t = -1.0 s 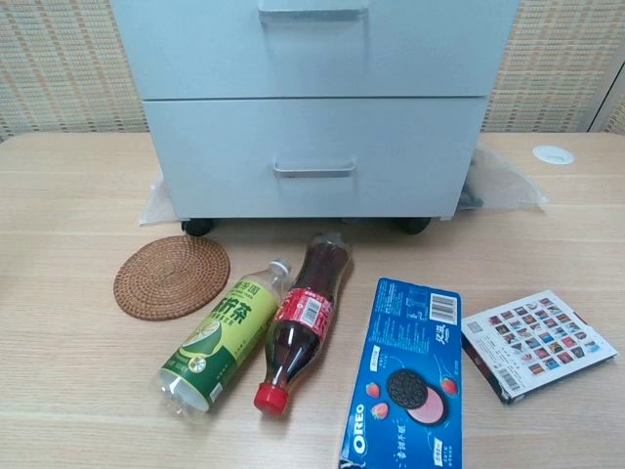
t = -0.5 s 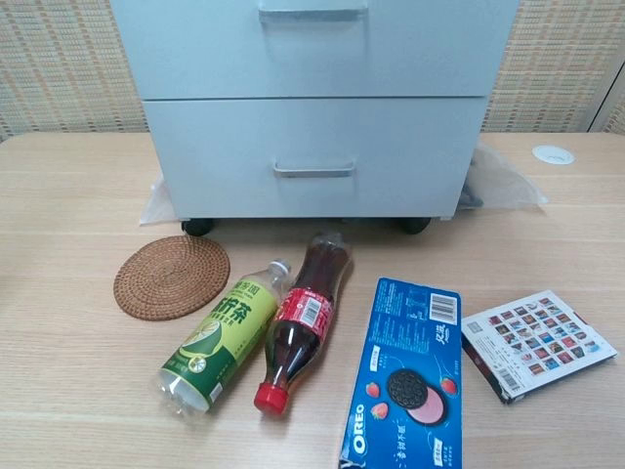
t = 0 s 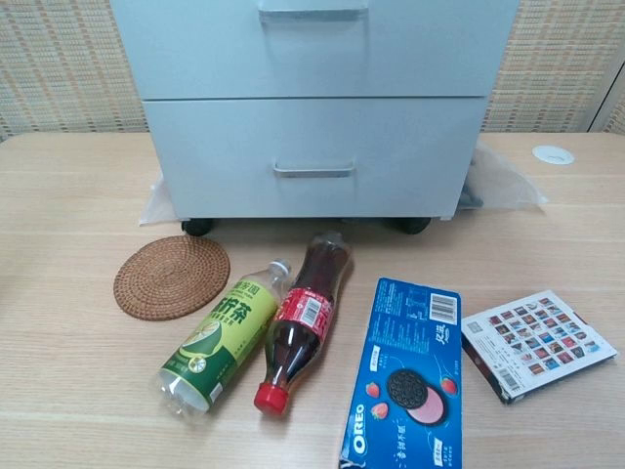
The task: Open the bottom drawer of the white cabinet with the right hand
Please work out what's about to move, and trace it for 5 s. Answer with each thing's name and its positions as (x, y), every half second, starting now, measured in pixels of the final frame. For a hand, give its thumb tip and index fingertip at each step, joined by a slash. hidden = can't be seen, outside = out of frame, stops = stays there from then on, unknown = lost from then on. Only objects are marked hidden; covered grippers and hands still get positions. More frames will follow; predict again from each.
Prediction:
white drawer with handle: (314, 156) (314, 156) (314, 156) (314, 156) (314, 156) (315, 157) (315, 164) (315, 172) (315, 180) (315, 189) (316, 199)
five-fingered robot hand: outside (586, 182)/(512, 104) (475, 188)/(412, 128) (423, 210)/(365, 157) (402, 216)/(347, 166) (394, 218)/(341, 169) (395, 233)/(339, 180) (405, 249)/(341, 193) (413, 265)/(344, 207) (416, 282)/(344, 222) (422, 298)/(341, 236)

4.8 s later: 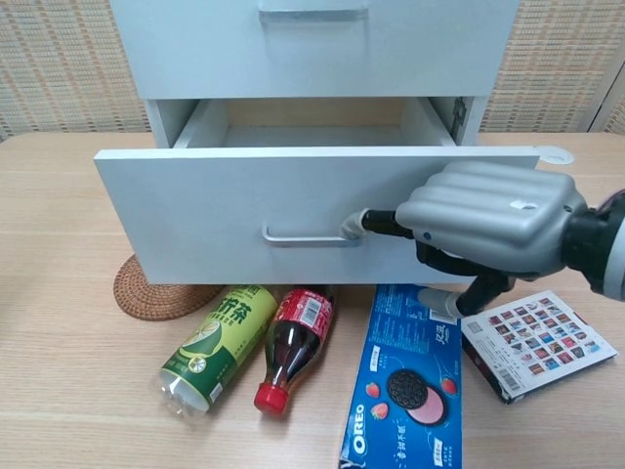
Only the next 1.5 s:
white drawer with handle: (315, 195) (316, 204) stops
five-fingered robot hand: (420, 295)/(344, 234) (426, 303)/(337, 238) (467, 245)/(369, 159) outside

